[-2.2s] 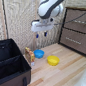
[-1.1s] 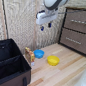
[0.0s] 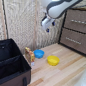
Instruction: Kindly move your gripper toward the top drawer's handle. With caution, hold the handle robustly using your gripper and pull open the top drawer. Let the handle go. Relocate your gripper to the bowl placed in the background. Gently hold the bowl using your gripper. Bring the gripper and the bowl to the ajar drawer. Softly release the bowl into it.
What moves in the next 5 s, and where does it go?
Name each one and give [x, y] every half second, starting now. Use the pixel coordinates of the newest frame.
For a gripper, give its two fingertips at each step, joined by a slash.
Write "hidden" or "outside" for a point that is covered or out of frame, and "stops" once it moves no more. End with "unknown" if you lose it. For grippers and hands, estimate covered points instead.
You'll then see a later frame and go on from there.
brown fabric drawer: [76, 21] [76, 21] [76, 21] [76, 21] [76, 21] [76, 21] [76, 21] [76, 21] [76, 21] [75, 21] [74, 23]
gripper: [53, 26]/[48, 31] [54, 26]/[50, 32] [57, 24]/[53, 31] [59, 22]/[56, 30] [66, 19]/[63, 27] [74, 16]/[70, 25] [80, 16]/[76, 24] [83, 17]/[79, 25] [81, 20]/[80, 24] [80, 21]/[79, 22] [75, 23]/[74, 25]

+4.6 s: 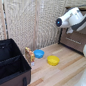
brown fabric drawer: [75, 21] [73, 23] [72, 24] stops
gripper: [79, 22]/[79, 23] [74, 24]/[73, 25] [71, 26]/[70, 27] [69, 25]/[68, 31] [63, 26]/[62, 34] [60, 29]/[59, 37] [62, 32]/[60, 39] [63, 34]/[60, 42] [62, 37]/[59, 45] [60, 41]/[56, 48] [59, 41]/[55, 47]

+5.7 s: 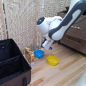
gripper: [56, 42]/[52, 48] [53, 43]/[49, 48] [51, 41]/[47, 46] [51, 36]/[46, 42] [51, 35]/[45, 40] [50, 38]/[43, 42] [47, 37]/[40, 41] [45, 39]/[39, 41] [49, 40]/[43, 41] [49, 44]/[43, 45] [48, 48]/[42, 49]

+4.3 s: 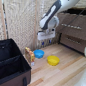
blue plastic bowl: [39, 54] [39, 54] [39, 54] [40, 54] [41, 54] [40, 52] [39, 45] [40, 35] [42, 24] [44, 14] [48, 7]
gripper: [50, 43]/[44, 44] [48, 47]/[42, 48] [50, 51]/[44, 52] [51, 53]/[45, 54] [49, 55]/[46, 55] [45, 52]/[45, 52] [44, 45]/[44, 45] [46, 36]/[46, 36] [47, 26]/[47, 26] [49, 16]/[49, 16] [51, 7]/[51, 7]

